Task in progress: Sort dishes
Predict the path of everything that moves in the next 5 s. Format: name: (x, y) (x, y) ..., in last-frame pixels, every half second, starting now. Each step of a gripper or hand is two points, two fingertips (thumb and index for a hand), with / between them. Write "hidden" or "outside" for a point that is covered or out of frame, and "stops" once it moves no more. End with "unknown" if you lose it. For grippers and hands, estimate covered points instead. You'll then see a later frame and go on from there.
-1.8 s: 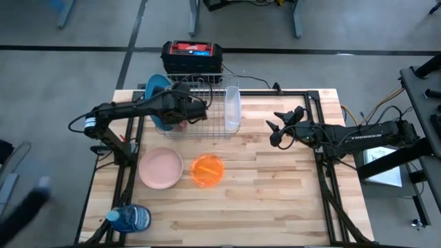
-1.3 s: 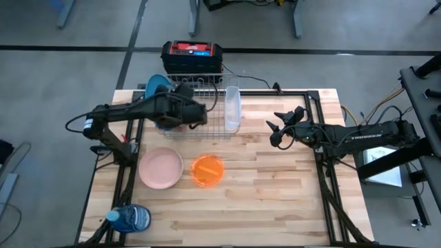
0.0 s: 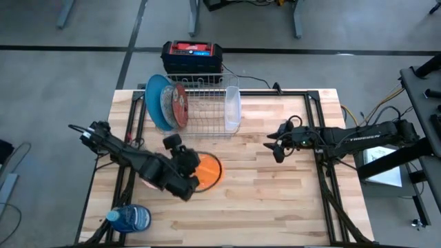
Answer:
pink plate: (161, 168) (161, 168) (161, 168) (161, 169) (163, 169) (163, 169) (163, 169) (163, 169) (157, 178) (174, 174) (177, 174)
robot's left gripper: (193, 149)/(196, 156) (186, 164)/(189, 170) (176, 170)/(181, 175) (171, 180)/(176, 185) (177, 187)/(182, 192) (170, 184)/(174, 189) (170, 187)/(173, 191) (170, 187)/(173, 191) (173, 190)/(173, 190) (189, 187)/(189, 187) (188, 190)/(188, 190)

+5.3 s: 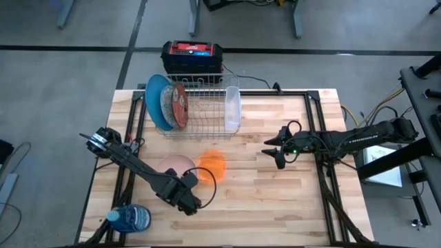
pink plate: (176, 174) (176, 174) (176, 174) (175, 174) (173, 176) (173, 175) (173, 175) (175, 176) (178, 177) (190, 174) (204, 170)
robot's left gripper: (185, 191)/(186, 193) (182, 193)/(186, 198) (179, 193)/(182, 197) (181, 195)/(182, 196) (184, 195)/(184, 195) (180, 195)/(183, 199) (178, 194)/(182, 198) (183, 198)/(183, 198) (188, 198)/(188, 198) (187, 189)/(187, 189) (196, 188)/(196, 188)

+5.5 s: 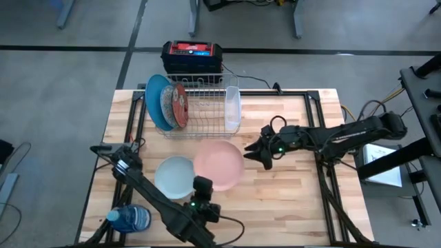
pink plate: (218, 165) (217, 189) (225, 200) (225, 200) (232, 203) (243, 209) (267, 214) (268, 184) (226, 130) (208, 110) (194, 94)
orange divided plate: hidden (218, 164) (214, 155) stops
robot's left gripper: (211, 189)/(211, 189) (214, 187)/(214, 187) (208, 195)/(208, 195) (213, 205)/(213, 205) (217, 203)/(217, 203) (215, 190)/(215, 190) (215, 186)/(215, 186) (208, 173)/(208, 173) (182, 141)/(182, 141) (161, 118)/(161, 118) (147, 103)/(147, 103)
robot's right gripper: (244, 155)/(245, 149) (241, 164)/(243, 154) (253, 177)/(256, 167) (246, 193)/(247, 183) (239, 190)/(240, 184) (240, 186)/(240, 185) (248, 194)/(248, 194) (264, 170)/(264, 170) (237, 98)/(237, 98) (207, 83)/(207, 83) (195, 92)/(195, 92)

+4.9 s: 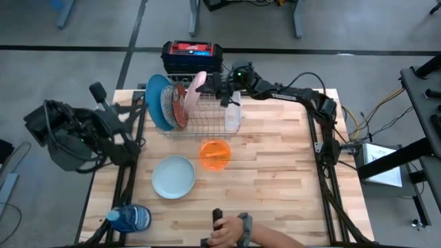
pink plate: (194, 93) (192, 98) (192, 103) (192, 105) (192, 105) (192, 104) (191, 105) (191, 105) (190, 105) (187, 106) (186, 106)
human hand: (211, 247)/(207, 242) (204, 247)/(200, 242) (205, 247)/(200, 243) (205, 247)/(201, 242) (207, 245)/(202, 239) (210, 243)/(204, 236) (211, 244)/(205, 236) (214, 246)/(208, 236) (216, 247)/(212, 236) (220, 247)/(216, 236) (237, 247)/(234, 238)
robot's left gripper: (150, 106)/(150, 106) (142, 98)/(142, 98) (142, 98)/(142, 98) (144, 100)/(144, 100) (144, 100)/(144, 100) (144, 100)/(144, 100) (144, 100)/(144, 100) (144, 100)/(144, 100) (144, 100)/(144, 100) (144, 100)/(144, 100) (151, 116)/(151, 116)
robot's right gripper: (197, 89)/(197, 89) (192, 96)/(192, 96) (193, 103)/(193, 103) (194, 105)/(194, 105) (195, 106)/(194, 106) (193, 94)/(191, 92) (192, 95)/(191, 91) (192, 92)/(191, 84) (195, 89)/(195, 79) (194, 88)/(194, 79) (210, 76)/(212, 66)

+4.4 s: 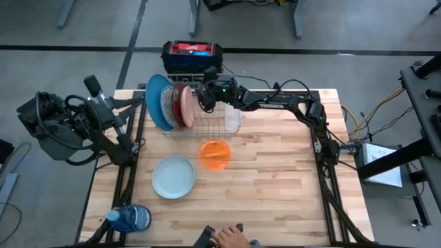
light blue plate: (174, 177) (174, 177) (174, 177) (174, 177) (174, 177) (174, 177) (172, 177) (176, 175) (180, 173) (186, 172) (191, 172)
human hand: (216, 247)/(212, 236) (237, 247)/(234, 238) outside outside outside outside outside outside outside outside outside
robot's left gripper: (144, 100)/(144, 100) (148, 109)/(148, 109) (168, 145)/(168, 145) (183, 171)/(183, 171) (189, 173)/(189, 173) (191, 160)/(191, 160) (189, 153)/(189, 153) (188, 153)/(188, 153) (188, 150)/(188, 150) (184, 134)/(184, 134) (177, 124)/(177, 124)
robot's right gripper: (195, 88)/(195, 79) (204, 75)/(206, 65) (224, 106)/(224, 100) (230, 144)/(230, 142) (223, 166)/(222, 166) (199, 185)/(196, 179) (192, 191)/(188, 183) (193, 193)/(189, 186) (191, 189)/(191, 189) (190, 181)/(190, 181) (209, 186)/(209, 186)

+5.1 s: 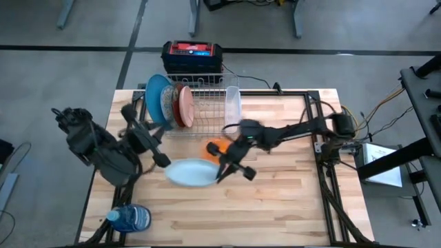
light blue plate: (192, 172) (208, 147) (208, 103) (200, 90) (191, 92) (190, 98) (191, 102) (192, 105) stops
robot's left gripper: (174, 120)/(174, 120) (165, 108)/(165, 108) (165, 108)/(165, 108) (156, 97)/(156, 97) (151, 93)/(151, 93) (153, 96)/(153, 96) (156, 99)/(156, 99) (159, 102)/(159, 102) (166, 110)/(166, 110) (171, 118)/(171, 118) (175, 123)/(175, 123)
robot's right gripper: (215, 183)/(215, 183) (233, 155)/(233, 155) (217, 116)/(217, 115) (203, 95)/(203, 95) (190, 97)/(190, 97) (191, 98)/(191, 98) (190, 103)/(190, 103) (188, 104)/(191, 103) (187, 106)/(191, 104) (192, 102)/(197, 98) (225, 154)/(224, 149)

